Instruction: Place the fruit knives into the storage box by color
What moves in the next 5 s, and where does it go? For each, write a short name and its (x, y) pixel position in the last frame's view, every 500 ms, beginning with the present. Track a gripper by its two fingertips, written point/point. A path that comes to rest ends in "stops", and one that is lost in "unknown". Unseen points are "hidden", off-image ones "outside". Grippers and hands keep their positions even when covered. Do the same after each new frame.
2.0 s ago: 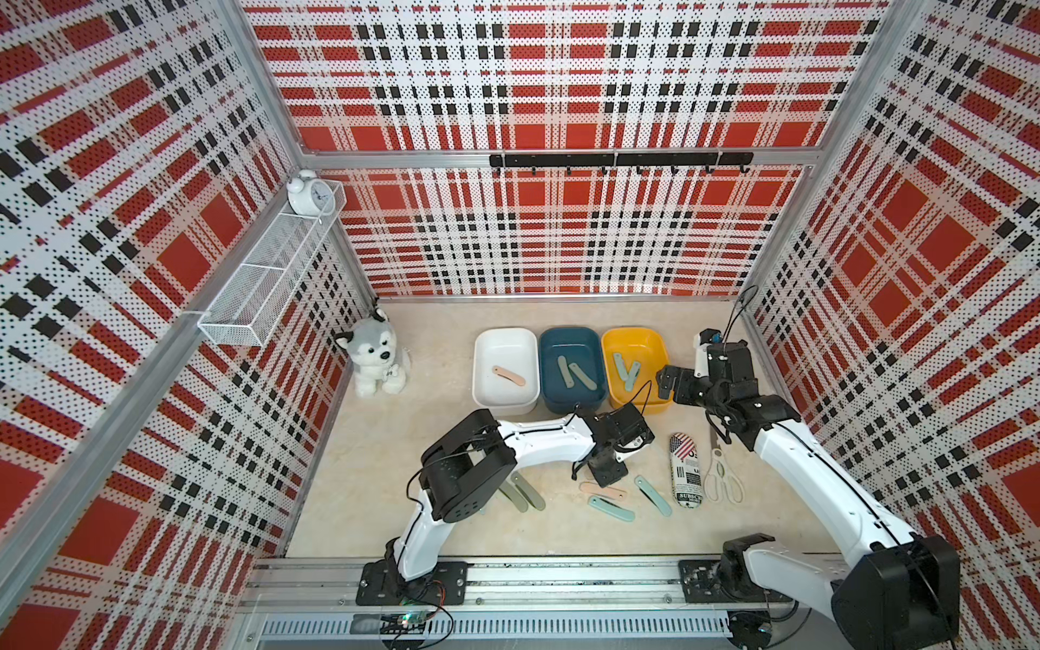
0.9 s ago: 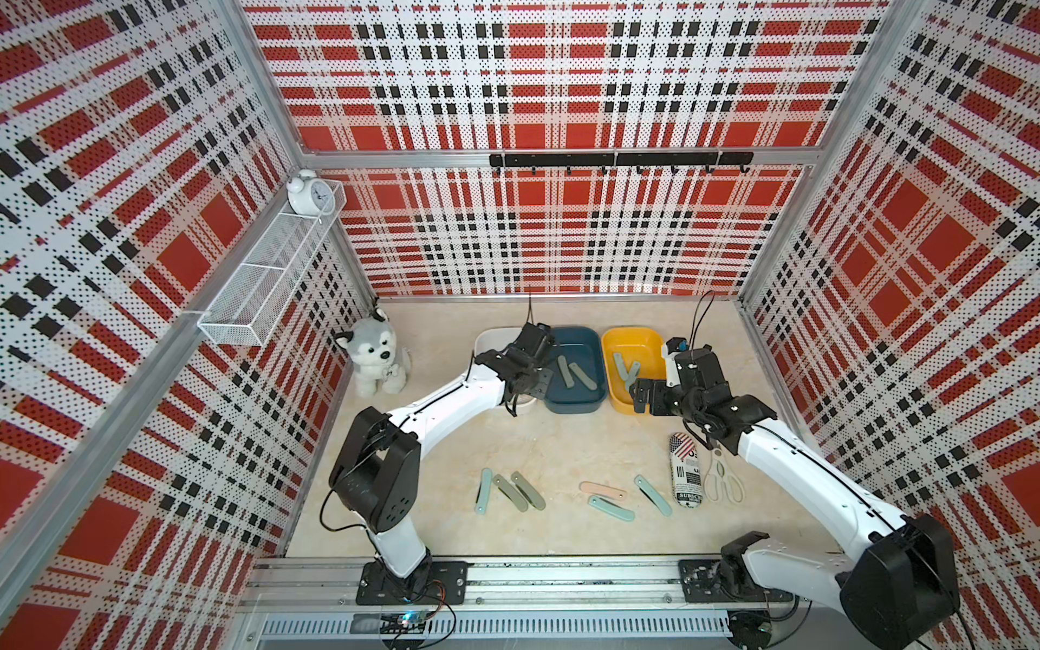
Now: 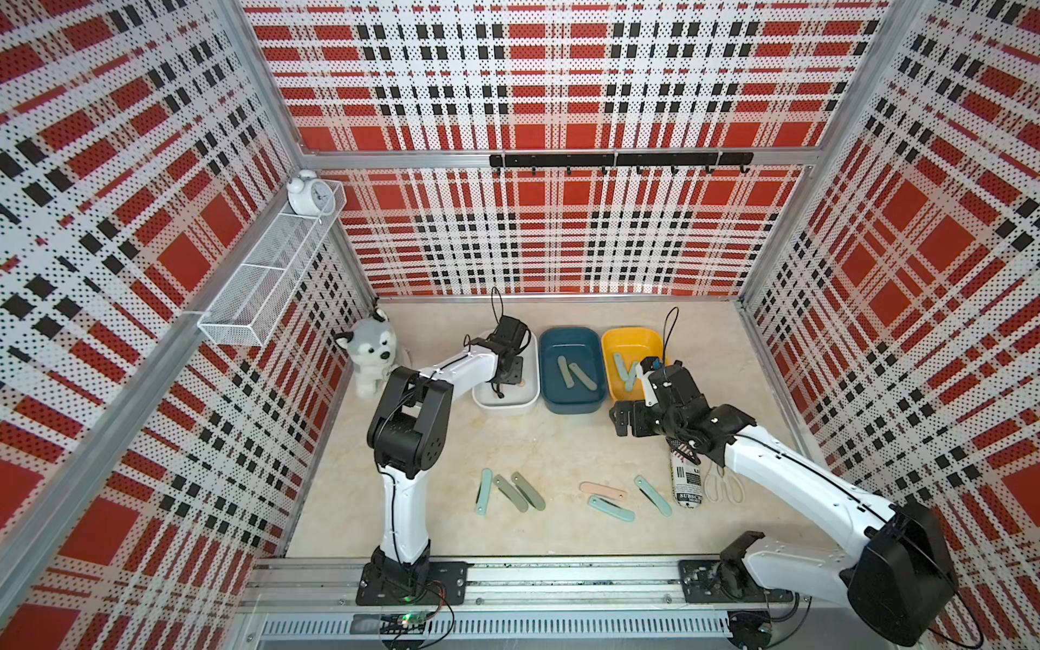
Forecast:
left gripper: (520, 379)/(504, 383) (540, 351)/(538, 372) (535, 362)/(534, 384) (533, 364)/(531, 387) (530, 369)/(528, 391) (527, 369)/(527, 393) (526, 368)/(526, 392) (524, 367)/(525, 391) (507, 363)/(511, 388) (474, 372)/(482, 396) (470, 378)/(479, 403)
right gripper: (614, 406)/(618, 434) (598, 471)/(609, 499) (599, 486)/(611, 512) (598, 491)/(611, 517) (584, 486)/(596, 509) (588, 483)/(598, 501) (592, 493)/(602, 509) (584, 486)/(594, 501) (543, 429)/(551, 445) (512, 390)/(519, 405) (496, 375)/(504, 390)

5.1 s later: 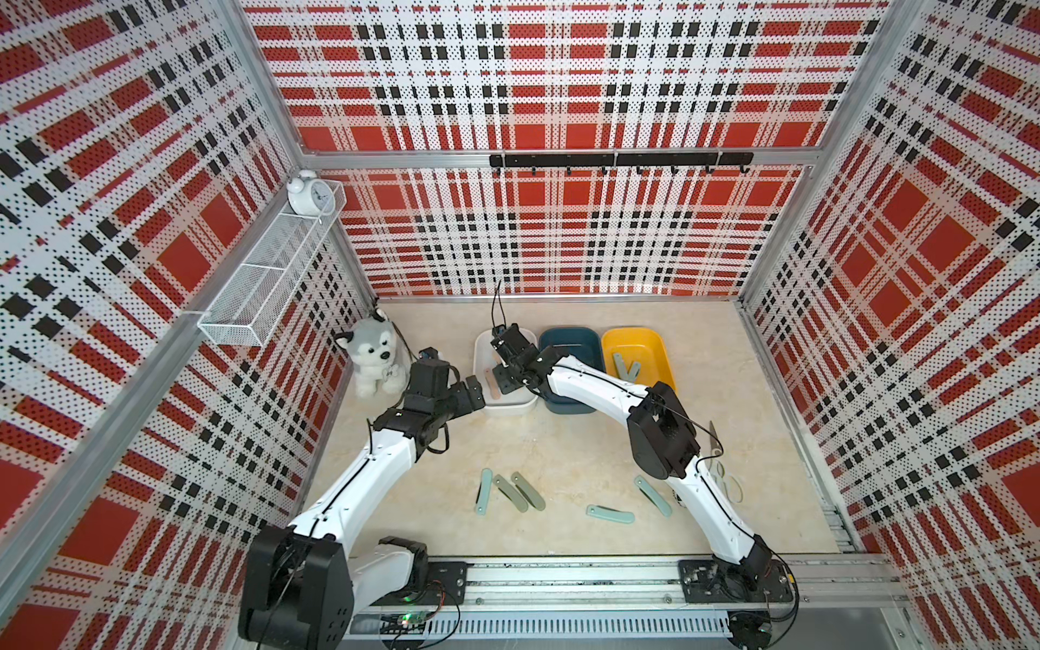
left gripper: (476, 379)/(484, 405) (484, 380)/(492, 406) (510, 398)/(514, 426) (561, 428)/(559, 456) (596, 440)/(591, 469) (602, 437)/(595, 467) (599, 435)/(593, 464) (596, 432)/(590, 463) (593, 429)/(586, 459) (579, 418)/(574, 445) (569, 417)/(565, 444)
right gripper: (496, 377)/(504, 392) (494, 372)/(504, 393) (507, 357)/(517, 382) (585, 429)/(592, 455) (630, 482)/(633, 507) (636, 492)/(638, 514) (633, 496)/(636, 515) (629, 498)/(632, 514) (627, 483)/(631, 497) (628, 400)/(631, 415) (615, 369)/(618, 384)

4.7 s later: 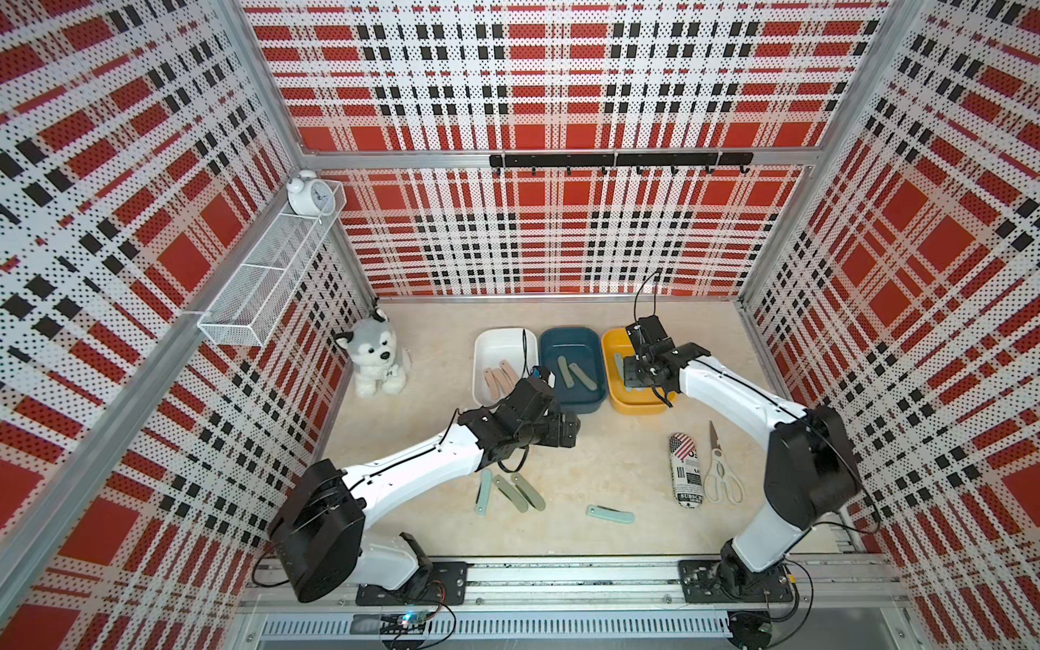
mint fruit knife: (483, 491) (483, 491) (483, 491) hidden hidden hidden hidden hidden hidden hidden (630, 375)
left gripper: (579, 418)/(574, 445) (562, 416)/(559, 444) (530, 429)/(533, 457) (516, 450)/(521, 476) (503, 472)/(509, 495) (506, 485)/(510, 503) (502, 488)/(506, 501) (499, 490)/(504, 499) (503, 481)/(507, 489) (573, 423)/(570, 429) (639, 371)/(629, 376)
right gripper: (624, 372)/(627, 387) (609, 367)/(613, 382) (606, 359)/(609, 382) (599, 388)/(605, 414) (591, 417)/(601, 445) (590, 420)/(600, 449) (591, 419)/(601, 448) (591, 415)/(601, 444) (593, 406)/(602, 435) (629, 395)/(633, 423) (662, 388)/(661, 414)

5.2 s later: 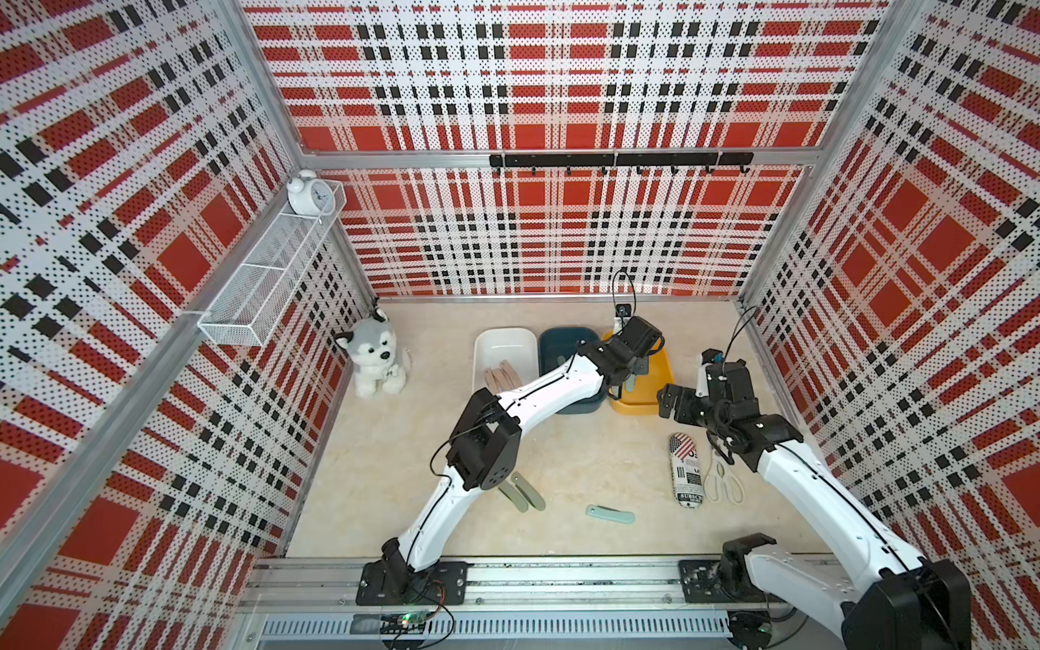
left gripper: (645, 369)/(634, 374) (643, 380)/(629, 384) (646, 383)/(626, 386) (630, 383)/(613, 393) (596, 387)/(591, 408) (596, 382)/(593, 403) (595, 382)/(591, 405) (595, 382)/(591, 403) (595, 379)/(593, 400) (585, 361)/(588, 387) (570, 376)/(574, 402)
right gripper: (660, 390)/(660, 416) (659, 395)/(660, 421) (657, 398)/(660, 425) (635, 440)/(642, 467) (603, 507)/(616, 536) (598, 517)/(611, 544) (609, 509)/(618, 526) (611, 510)/(619, 526) (611, 474)/(618, 491) (626, 377)/(629, 393) (620, 368)/(623, 390)

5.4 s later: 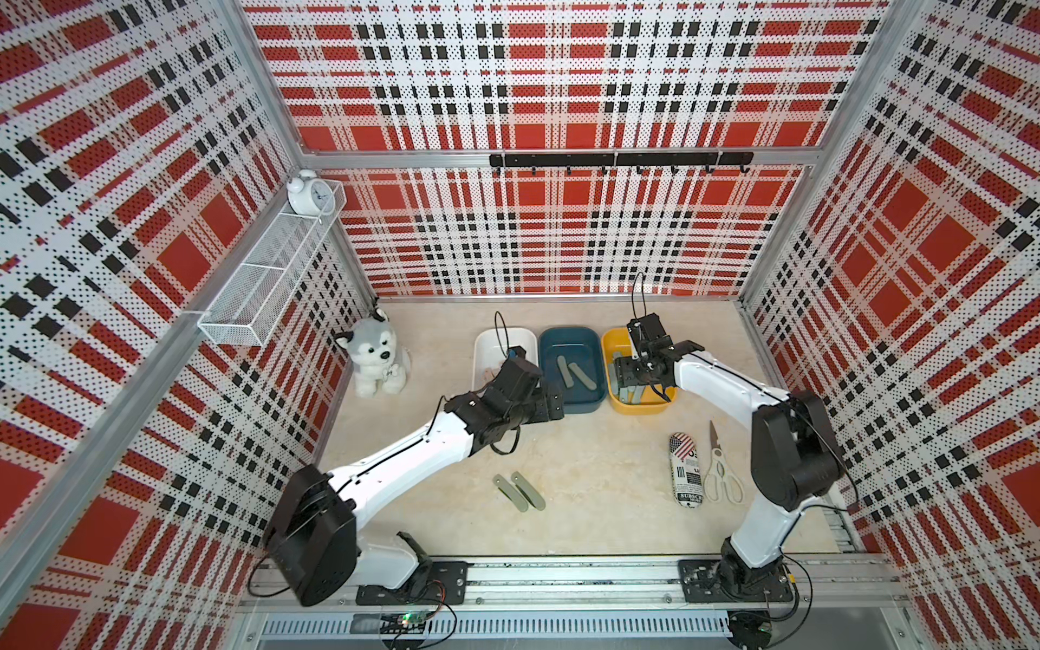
olive green fruit knife: (510, 492) (510, 492) (510, 492) (510, 492) hidden hidden hidden hidden hidden (569, 375) (569, 375)
left gripper: (557, 390)/(562, 416) (514, 453)/(522, 479) (530, 474)/(523, 496) (533, 491)/(518, 507) (528, 502)/(514, 512) (525, 504)/(517, 511) (526, 499)/(518, 506) (533, 484)/(524, 490) (557, 439)/(545, 445) (582, 393)/(565, 400) (592, 370)/(574, 377)
right gripper: (614, 361)/(618, 387) (572, 440)/(587, 470) (583, 447)/(595, 476) (591, 444)/(603, 474) (590, 444)/(602, 474) (587, 440)/(599, 470) (584, 435)/(597, 465) (585, 429)/(597, 460) (596, 424)/(606, 454) (608, 418)/(615, 448) (611, 418)/(618, 448)

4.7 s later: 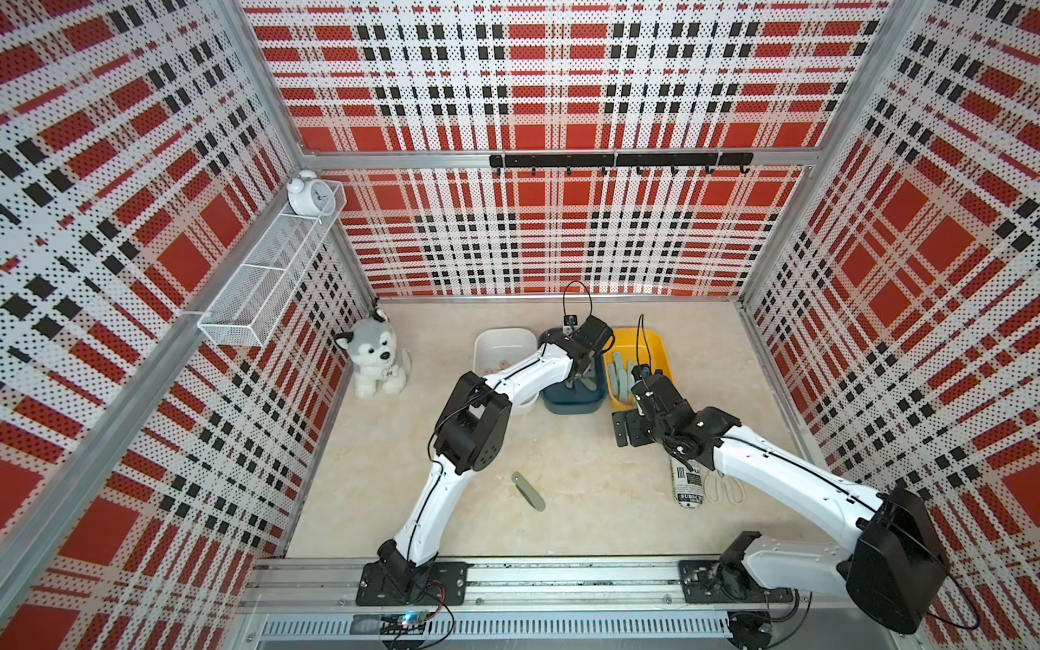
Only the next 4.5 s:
left gripper: (591, 375)/(574, 382) (593, 367)/(574, 373) (556, 359)/(545, 373) (483, 372)/(490, 395) (474, 374)/(483, 398) (474, 374)/(484, 398) (474, 374)/(484, 398) (476, 373)/(486, 397) (481, 372)/(490, 396) (484, 367)/(494, 392)
right gripper: (613, 416)/(619, 445) (610, 419)/(618, 450) (568, 448)/(581, 478) (520, 487)/(539, 514) (519, 495)/(535, 516) (524, 498)/(537, 514) (538, 488)/(550, 502) (554, 437)/(564, 451) (560, 373)/(566, 387) (552, 367)/(559, 384)

